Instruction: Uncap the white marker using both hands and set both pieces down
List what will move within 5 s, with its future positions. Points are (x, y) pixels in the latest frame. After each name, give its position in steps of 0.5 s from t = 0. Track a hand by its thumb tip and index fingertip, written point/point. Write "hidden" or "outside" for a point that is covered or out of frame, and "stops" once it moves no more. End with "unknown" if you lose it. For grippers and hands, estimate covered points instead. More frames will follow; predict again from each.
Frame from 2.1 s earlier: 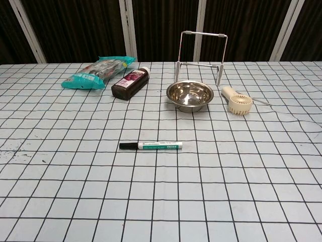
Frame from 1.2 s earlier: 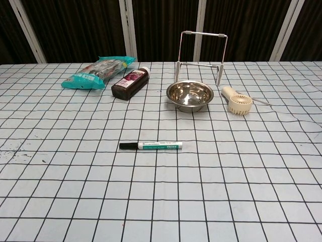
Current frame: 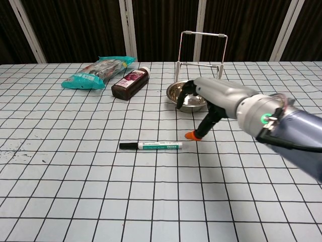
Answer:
white and green marker: (156, 146) (156, 146) (156, 146) (156, 146) (156, 146) (156, 147) (155, 146) (155, 141) (160, 125) (178, 93) (198, 66)
black marker cap: (128, 146) (128, 146) (128, 146) (128, 146) (129, 147) (128, 148) (127, 148) (126, 144) (128, 127) (143, 93) (159, 66)
right robot hand: (186, 136)/(178, 107) (162, 149)/(159, 131) (161, 148)/(160, 137) (164, 149)/(165, 140) (165, 149)/(167, 141) (164, 151)/(166, 142) (164, 149)/(165, 140) (164, 144)/(166, 135) (169, 129)/(172, 120) (188, 97)/(191, 87) (207, 71)/(210, 60)

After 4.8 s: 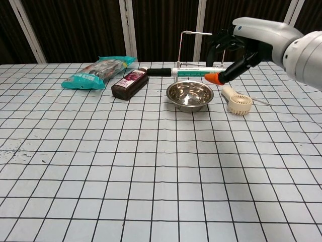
white and green marker: (196, 72) (200, 56) (149, 66) (118, 64) (117, 64) (119, 63) (123, 63) (126, 64) (130, 66) (147, 74) (175, 92)
black marker cap: (159, 72) (158, 56) (104, 69) (73, 67) (72, 66) (74, 65) (78, 65) (80, 64) (78, 64) (52, 67) (26, 90)
left robot hand: outside (2, 85)/(13, 37) (24, 81)/(35, 35) (35, 79)/(43, 39) (49, 82)/(56, 49) (65, 80)/(71, 50) (79, 79)/(82, 56) (85, 74)/(86, 56) (85, 71)/(84, 56) (58, 74)/(57, 58) (32, 97)/(30, 82)
right robot hand: (206, 77)/(209, 66) (210, 62)/(213, 50) (162, 70)/(165, 58) (131, 69)/(136, 56) (131, 68)/(136, 56) (133, 67)/(138, 55) (137, 67)/(142, 55) (140, 69)/(145, 56) (144, 71)/(149, 59) (160, 78)/(165, 67) (187, 96)/(191, 86)

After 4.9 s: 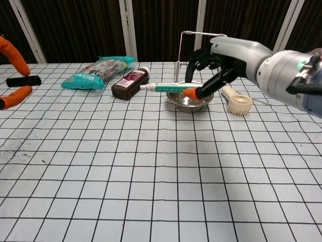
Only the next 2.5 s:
white and green marker: (172, 88) (189, 109) (189, 121) (190, 136) (195, 151) (197, 154)
black marker cap: (24, 81) (36, 124) (58, 137) (71, 146) stops
left robot hand: (30, 89)/(27, 74) (41, 129)/(39, 117) (51, 128)/(50, 94) (57, 127)/(56, 79) outside outside
right robot hand: (184, 92)/(188, 82) (200, 115)/(203, 105) (199, 126)/(202, 117) (201, 140)/(202, 131) (216, 143)/(214, 124) (233, 132)/(228, 99)

